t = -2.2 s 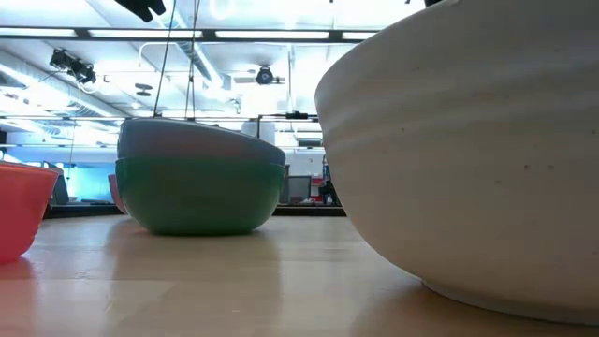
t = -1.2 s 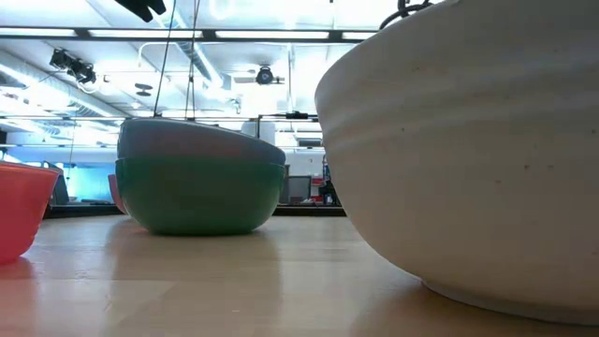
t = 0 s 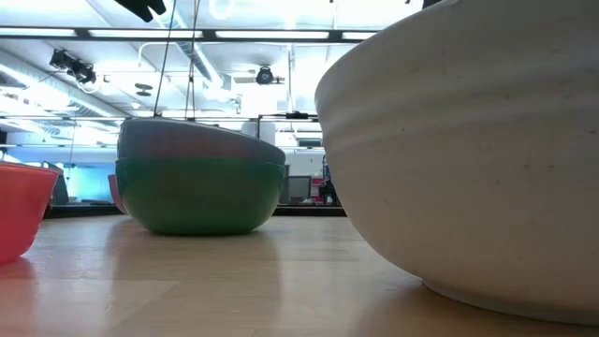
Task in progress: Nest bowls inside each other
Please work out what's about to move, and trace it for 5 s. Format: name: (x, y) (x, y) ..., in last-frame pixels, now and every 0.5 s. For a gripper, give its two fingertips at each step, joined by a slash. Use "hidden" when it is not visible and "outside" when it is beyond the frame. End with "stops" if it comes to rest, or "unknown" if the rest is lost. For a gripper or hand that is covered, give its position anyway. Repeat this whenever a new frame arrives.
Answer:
teal green bowl: hidden hidden hidden (302, 48) (271, 72) (242, 98) (224, 128) (209, 153) stops
robot's right gripper: (517, 188)/(516, 180) (503, 185)/(503, 185) (410, 117)/(410, 117) outside (253, 10)/(253, 10) (233, 65)/(233, 65) (232, 62)/(233, 66) (236, 49)/(240, 67) (349, 26)/(347, 47) outside outside

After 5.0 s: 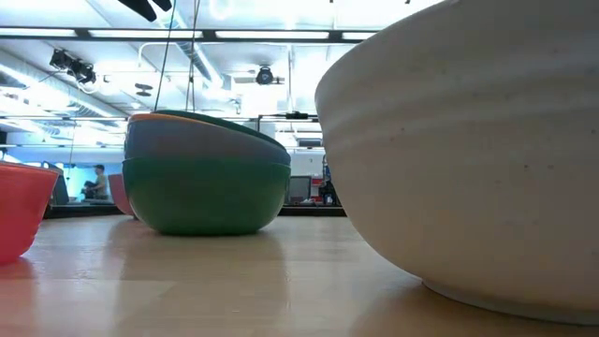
green bowl: (207, 195) (207, 195) (207, 195) (207, 195) (207, 195) (203, 195) (187, 195) stops
gray bowl: (207, 164) (207, 164) (207, 164) (207, 164) (207, 164) (203, 164) (188, 164) stops
orange bowl: (204, 157) (204, 157) (204, 157) (204, 157) (204, 157) (201, 158) (187, 159) stops
teal green bowl: (207, 153) (207, 153) (207, 153) (207, 153) (207, 153) (203, 153) (189, 154) stops
white bowl: (510, 154) (510, 154) (518, 153) (495, 144) (426, 124) (347, 98) (246, 53) (211, 50) (202, 54) (204, 60) (198, 83)
robot's left gripper: (155, 18)/(169, 8) (154, 18)/(168, 8) (155, 18)/(169, 8) (158, 17)/(172, 6) (158, 17)/(173, 7) (158, 17)/(173, 7) (158, 17)/(173, 6) (160, 15)/(175, 5) (165, 9)/outside stops
robot's right gripper: outside outside outside outside outside (399, 115)/(398, 115) (277, 65)/(277, 65) (227, 51)/(227, 51) (220, 30)/(220, 30) (213, 22)/(213, 23) (215, 31)/(214, 36)

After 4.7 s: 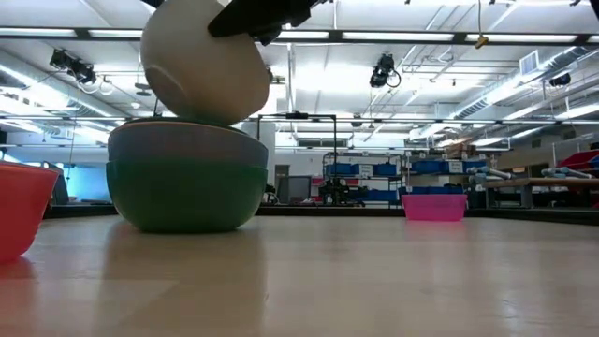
white bowl: (205, 62) (193, 97) (193, 110) (194, 116) (195, 126) (196, 140) stops
blue-gray bowl: hidden hidden hidden hidden hidden hidden hidden hidden hidden (595, 188) (491, 141)
robot's right gripper: (214, 25)/(213, 27) (216, 31)/(214, 36) (215, 34)/(214, 39) (212, 65)/(214, 67) (219, 86)/(220, 88) (344, 94)/(344, 95) (580, 57)/(574, 64) outside outside outside (573, 169)/(573, 169)

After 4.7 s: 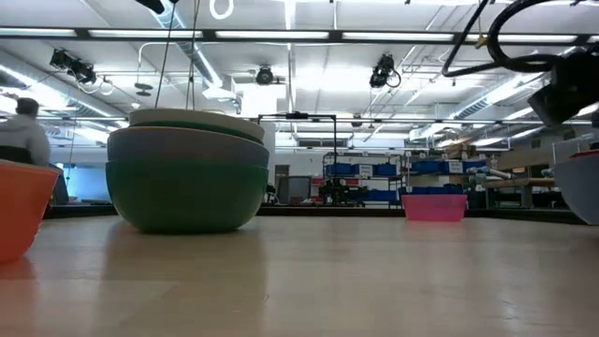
green bowl: (187, 195) (187, 195) (187, 195) (187, 195) (187, 195) (187, 195) (187, 195) (187, 195) (185, 195) (179, 195) (172, 195)
gray bowl: (188, 166) (188, 166) (188, 166) (188, 166) (188, 166) (188, 166) (188, 166) (188, 166) (186, 166) (180, 166) (173, 166)
orange bowl: (187, 161) (187, 161) (187, 160) (186, 159) (185, 157) (184, 156) (184, 156) (184, 156) (182, 156) (175, 157) (169, 157)
teal green bowl: (191, 155) (191, 155) (191, 155) (191, 154) (191, 153) (191, 153) (191, 153) (191, 153) (188, 152) (179, 152) (171, 151)
white bowl: (197, 142) (197, 142) (197, 142) (197, 140) (198, 139) (198, 138) (198, 138) (198, 138) (194, 137) (184, 136) (173, 134)
blue-gray bowl: (595, 188) (421, 110) (308, 66) (288, 75) (268, 83) (239, 100) (213, 117) (213, 117) (207, 116) (192, 114) (177, 112)
robot's right gripper: outside (439, 120)/(439, 120) (259, 0)/(259, 0) (232, 54)/(232, 54) (246, 85)/(246, 85) (230, 43)/(232, 49) (256, 72)/(258, 75) (282, 89)/(285, 89) (280, 103)/(283, 104) (250, 86)/(252, 89) (232, 88)/(235, 91)

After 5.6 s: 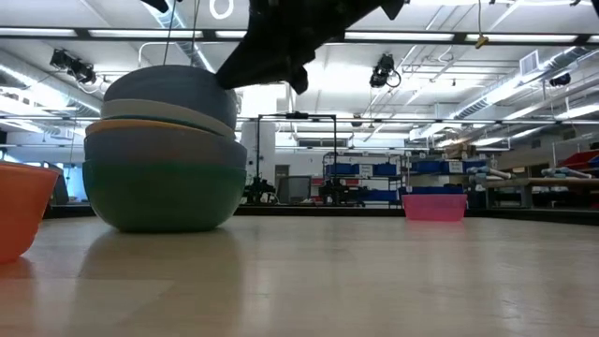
blue-gray bowl: (170, 110) (170, 110) (170, 110) (171, 122) stops
robot's left gripper: (167, 9)/outside (167, 9)/outside (167, 9)/outside (167, 9)/outside (166, 9)/outside (157, 31)/(175, 28) (126, 101)/(141, 114) (108, 119)/(116, 132) (104, 128)/(88, 134) (101, 136)/(81, 133) (110, 160)/(87, 160)
robot's right gripper: (220, 73)/(222, 77) (211, 42)/(211, 43) (220, 67)/(220, 67) (229, 84)/(229, 84) (362, 130)/(362, 129) (378, 148)/(385, 143) (365, 65)/(373, 68) outside outside outside outside

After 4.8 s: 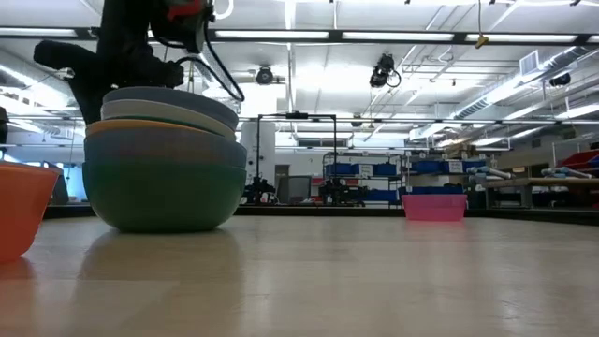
pink bowl: hidden hidden hidden hidden hidden hidden hidden hidden (182, 78) (183, 67) (168, 56)
robot's left gripper: (118, 142)/(96, 139) (102, 172)/(79, 174) (146, 160)/(130, 165) (144, 178)/(129, 182) (141, 162)/(126, 162) (126, 176)/(110, 176) (136, 188)/(129, 189) (139, 164)/(138, 164) (174, 47)/(174, 47) (164, 50)/(164, 50) (144, 34)/(143, 33)
robot's right gripper: outside outside outside outside outside outside outside outside outside outside/(401, 14) outside/(401, 13)

